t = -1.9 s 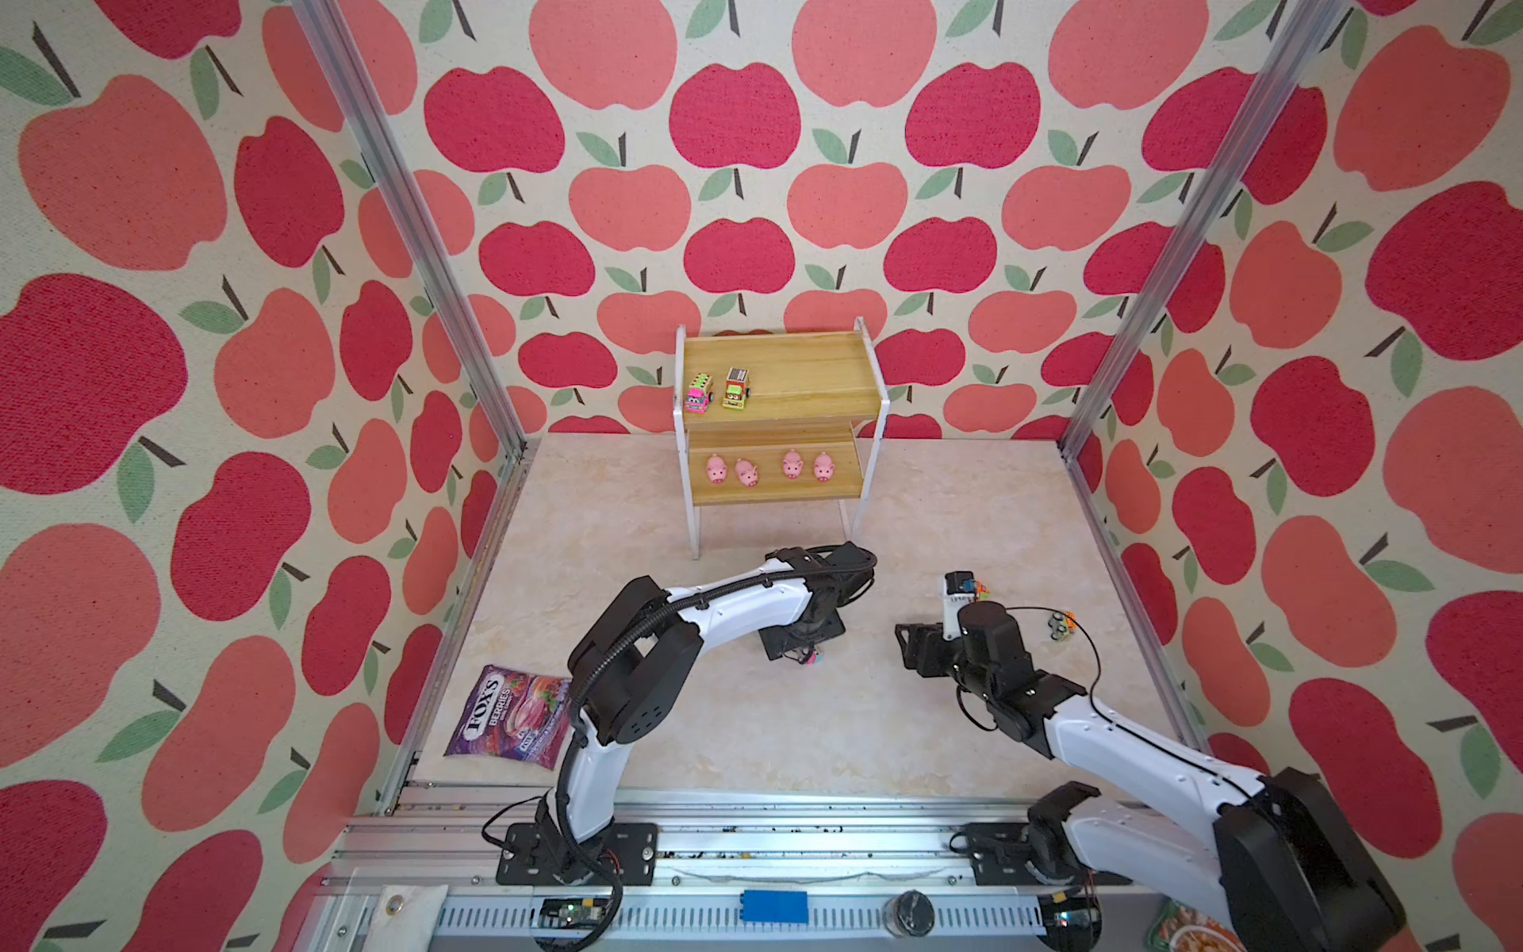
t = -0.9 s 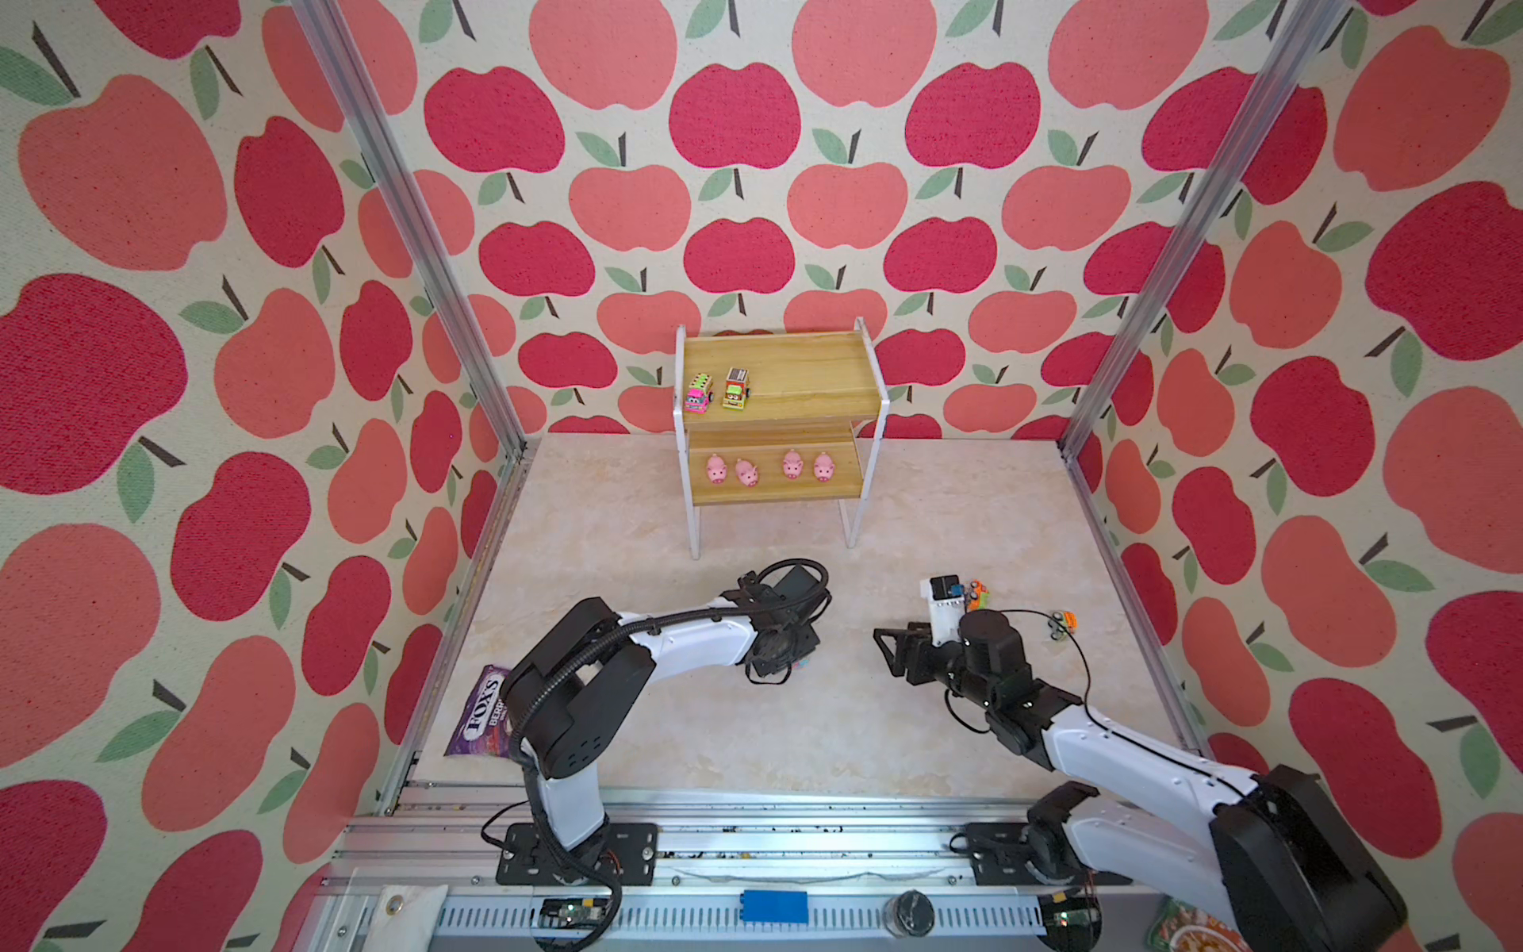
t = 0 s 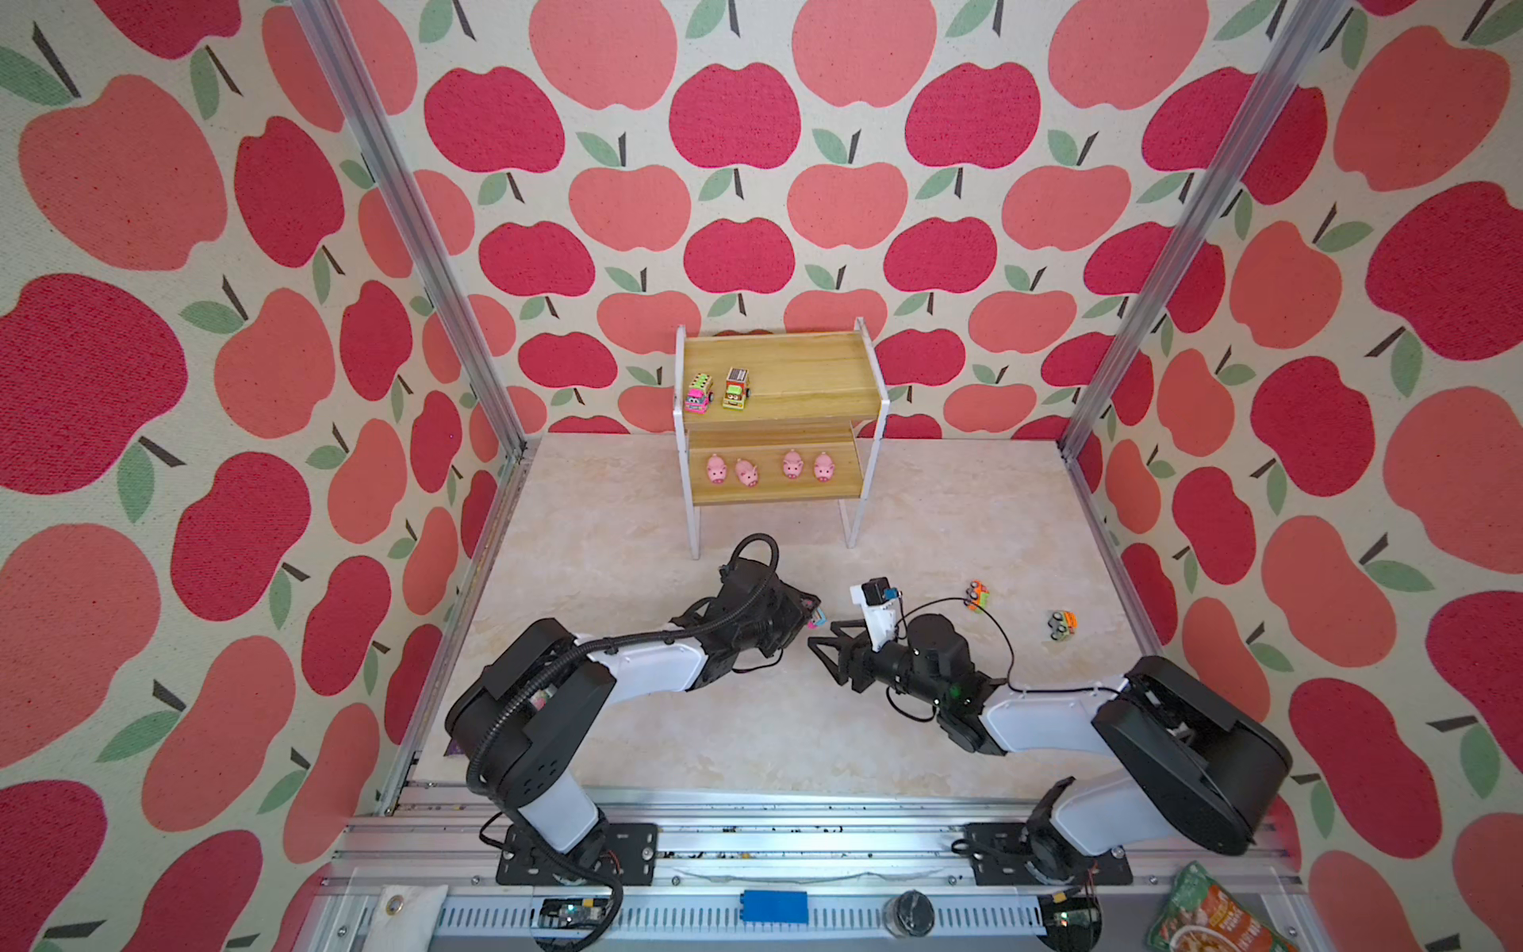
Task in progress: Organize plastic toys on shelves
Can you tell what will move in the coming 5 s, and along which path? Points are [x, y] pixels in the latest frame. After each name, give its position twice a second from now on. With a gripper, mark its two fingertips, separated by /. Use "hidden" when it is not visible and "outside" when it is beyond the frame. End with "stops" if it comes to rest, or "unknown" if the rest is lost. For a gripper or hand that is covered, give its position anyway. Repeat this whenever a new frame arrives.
pink and blue toy truck: [814, 616] [814, 614] [814, 612] [799, 638] [782, 664] [774, 666] [762, 657] [753, 652] stops
robot's left gripper: [807, 614]/[817, 601] [805, 611]/[815, 598] [798, 610]/[814, 586] [746, 617]/[774, 583] [707, 644]/[739, 610] [693, 643]/[725, 609] [686, 652]/[723, 620] [672, 644]/[719, 614] [644, 539]/[706, 532] [654, 572]/[712, 592] [654, 567]/[712, 589]
robot's right gripper: [809, 641]/[831, 627] [802, 619]/[815, 612] [803, 611]/[813, 605] [800, 648]/[811, 638] [780, 686]/[789, 672] [783, 684]/[799, 662] [776, 655]/[793, 636] [745, 623]/[765, 602] [763, 620]/[794, 592] [751, 660]/[779, 634] [738, 655]/[759, 636]

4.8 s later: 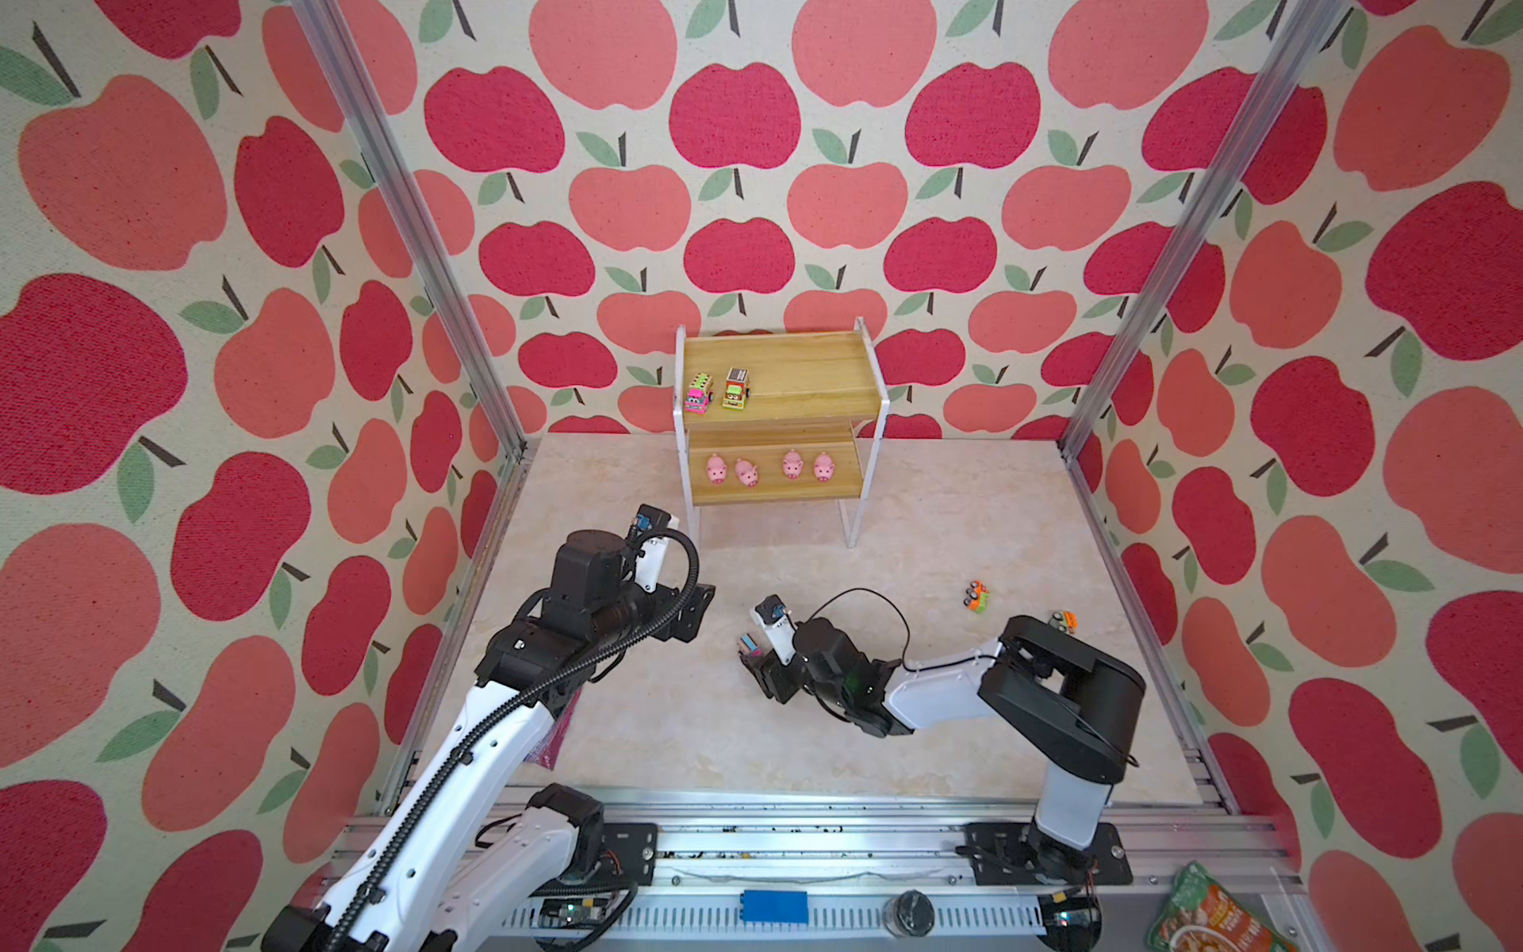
pink and blue toy truck: [752, 650] [752, 650] [756, 612] [767, 516] [778, 421] [767, 377] stops
robot's left gripper: [655, 568]/[713, 590] [652, 566]/[711, 588] [646, 565]/[705, 585] [623, 554]/[685, 567] [614, 545]/[675, 549] [641, 545]/[699, 552] stops
robot's right gripper: [742, 659]/[768, 636] [737, 653]/[754, 639] [739, 650]/[750, 640] [744, 563]/[757, 553] [767, 423]/[784, 415] [758, 361]/[775, 356] [762, 355]/[779, 351] [763, 361]/[780, 358] stops

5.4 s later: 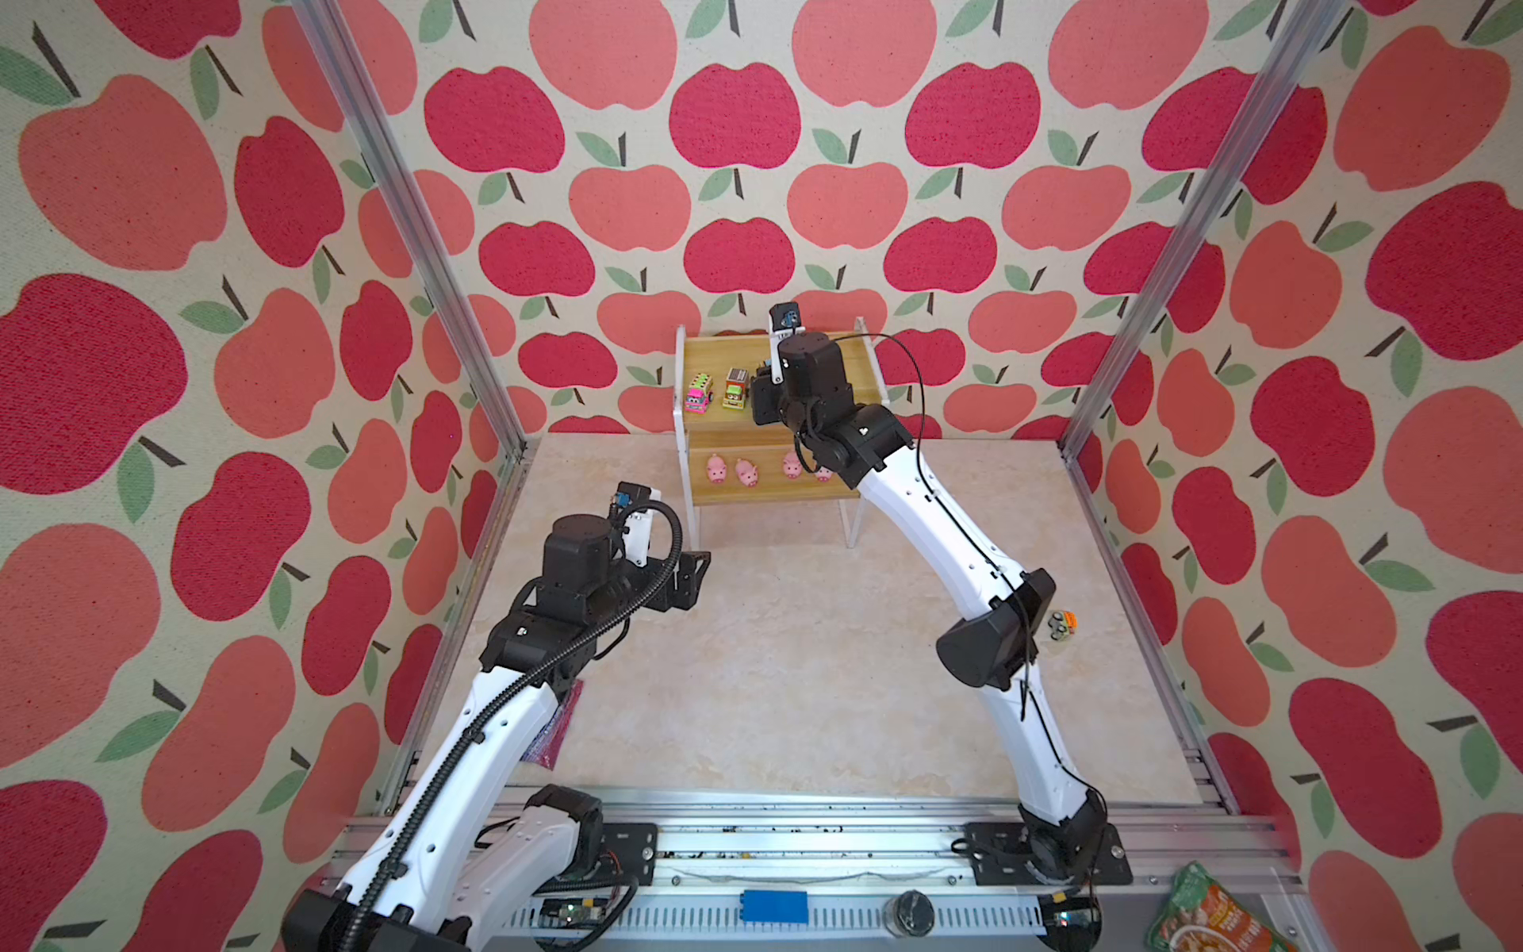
robot's left gripper: [651, 544]/[709, 557] [651, 544]/[709, 557] [652, 545]/[709, 558] [672, 554]/[727, 570] [708, 572]/[761, 598] [714, 579]/[766, 606] [712, 577]/[764, 605] [710, 576]/[763, 604] [704, 576]/[757, 602] [687, 570]/[743, 593] [687, 572]/[742, 593]
robot's right gripper: [759, 371]/[777, 368] [752, 363]/[783, 357] [781, 327]/[836, 312] [974, 430]/[1036, 432] [971, 551]/[1016, 567] [964, 585]/[1001, 604] [958, 588]/[987, 604] [954, 593]/[969, 599] [889, 612]/[905, 611] [814, 649]/[834, 639] [823, 628]/[858, 613]

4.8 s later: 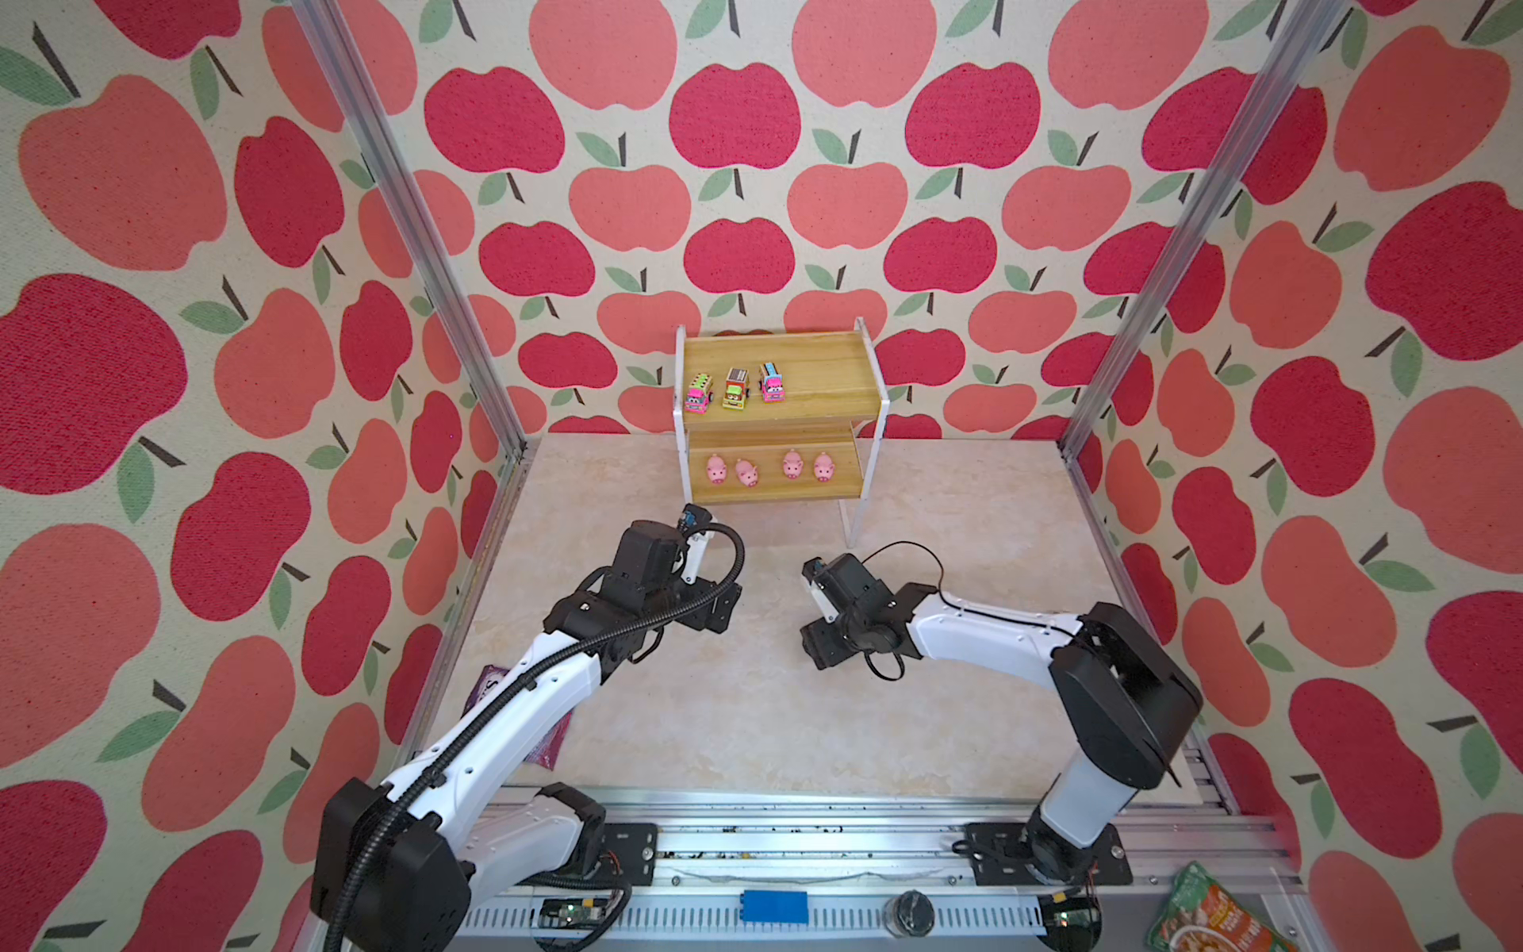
green and orange toy truck: hidden [826, 645] [826, 645] [826, 645] [826, 645] [826, 645] [824, 639] [827, 624] [836, 614] stops
robot's left gripper: [684, 569]/[739, 591] [731, 598]/[787, 616] [781, 633]/[836, 619] [793, 650]/[835, 630] [794, 648]/[831, 630] [806, 645]/[830, 631] [814, 637]/[829, 625] [820, 616]/[834, 603] [827, 606]/[840, 592] stops
robot's right gripper: [806, 646]/[840, 629] [869, 608]/[908, 602] [908, 608]/[948, 609] [907, 618]/[946, 619] [905, 618]/[943, 619] [905, 618]/[943, 619] [892, 628]/[925, 625] [851, 639]/[876, 628] [840, 627]/[863, 620] [832, 609]/[852, 605] [825, 606]/[840, 604]

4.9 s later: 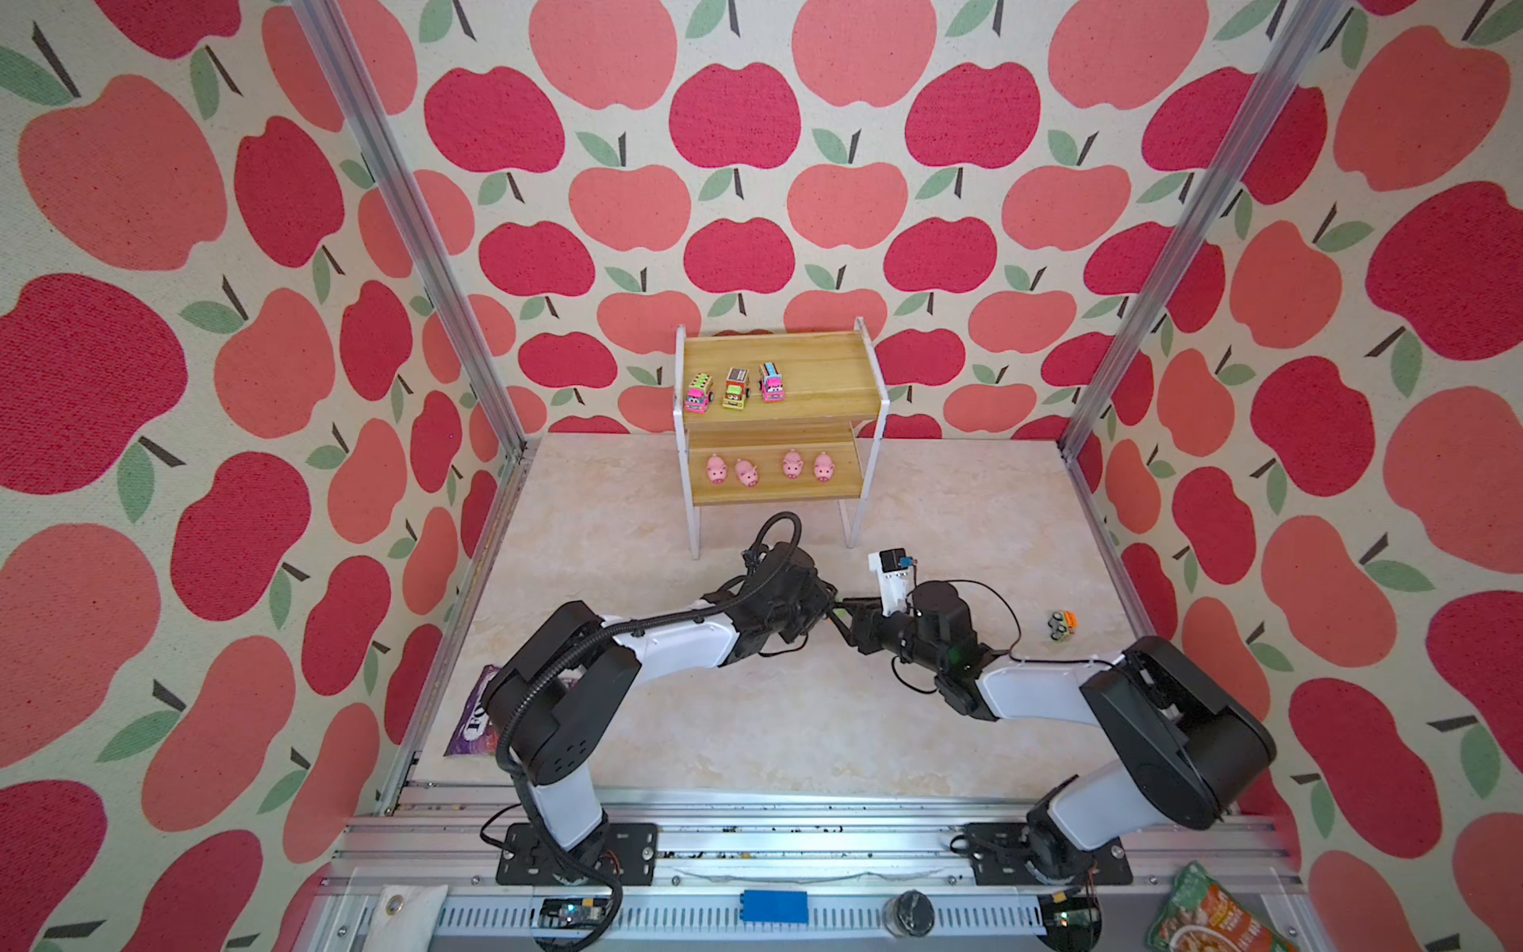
green and orange toy truck: [838, 612] [840, 614] [825, 638] [804, 670] [800, 679] [800, 677] [803, 665] [800, 656] stops
robot's left gripper: [823, 604]/[836, 590] [822, 605]/[839, 586] [777, 610]/[808, 578] [717, 637]/[752, 605] [706, 643]/[741, 612] [699, 647]/[738, 617] [695, 645]/[737, 620] [702, 647]/[751, 632] [706, 643]/[761, 635] [707, 598]/[766, 605] [690, 557]/[751, 584]
robot's right gripper: [826, 607]/[842, 604] [825, 604]/[835, 601] [818, 629]/[828, 622] [796, 678]/[804, 666] [792, 696]/[808, 668] [803, 693]/[822, 665] [813, 677]/[834, 652] [810, 647]/[833, 626] [799, 610]/[830, 586] [811, 598]/[848, 577] [788, 645]/[822, 622]

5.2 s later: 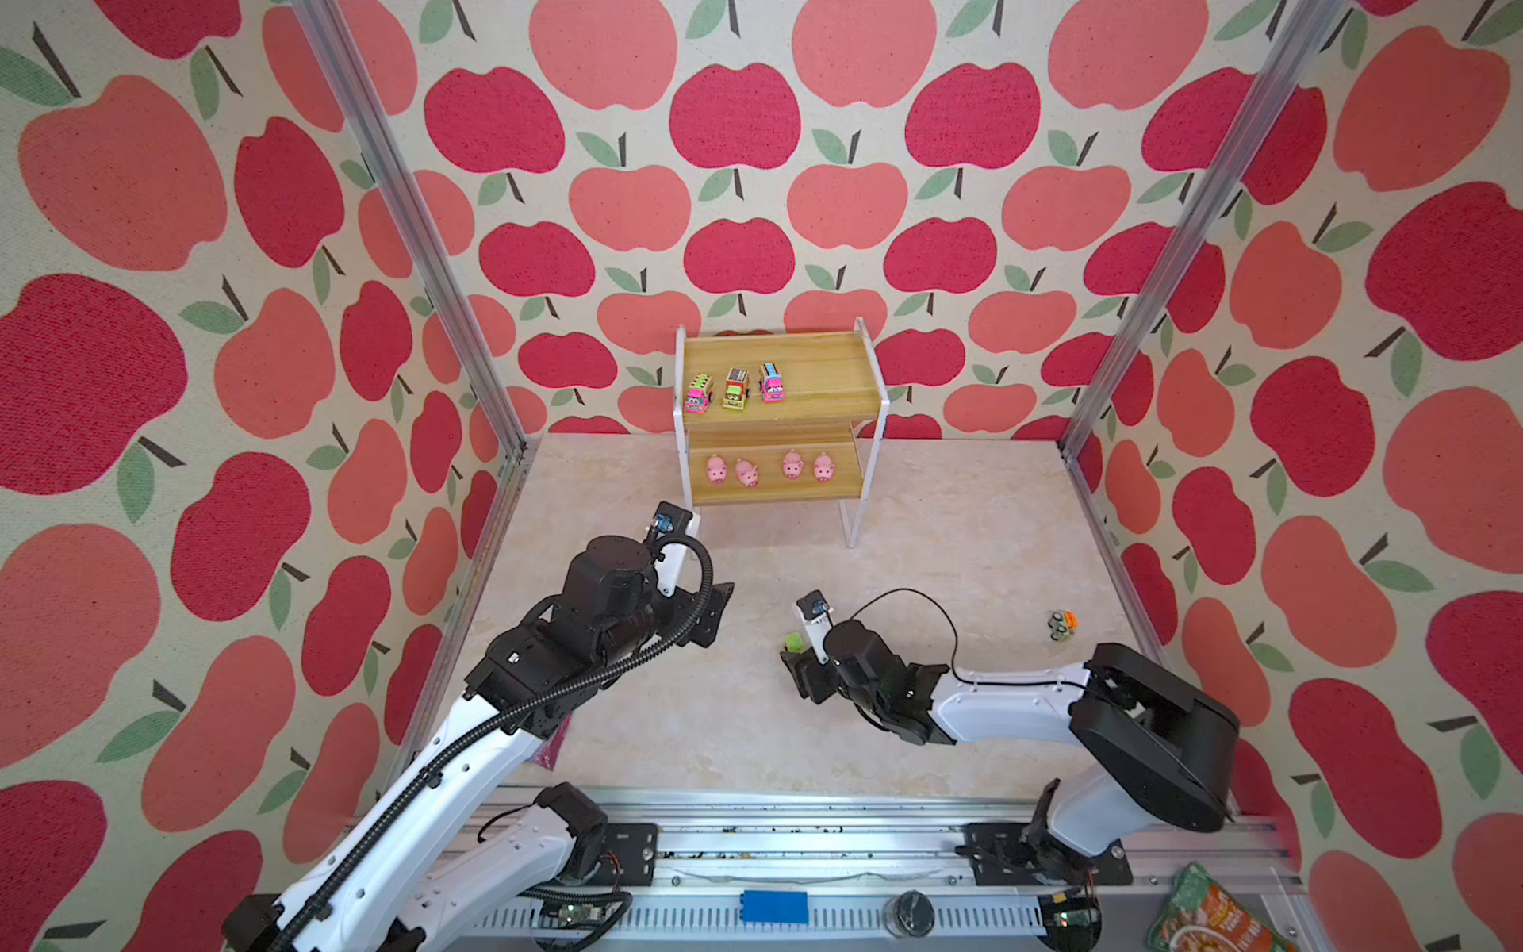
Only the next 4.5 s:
green and orange toy truck: [795, 647] [795, 647] [792, 647] [778, 605] [778, 524] [788, 432] [812, 368] [824, 355] [824, 358] [820, 367]
robot's right gripper: [783, 654]/[815, 633] [784, 657]/[808, 642] [785, 652]/[798, 644] [770, 610]/[783, 601] [770, 528]/[785, 519] [777, 429]/[794, 421] [805, 362]/[823, 356] [824, 346]/[841, 342] [818, 359]/[835, 355] [814, 366]/[831, 362]

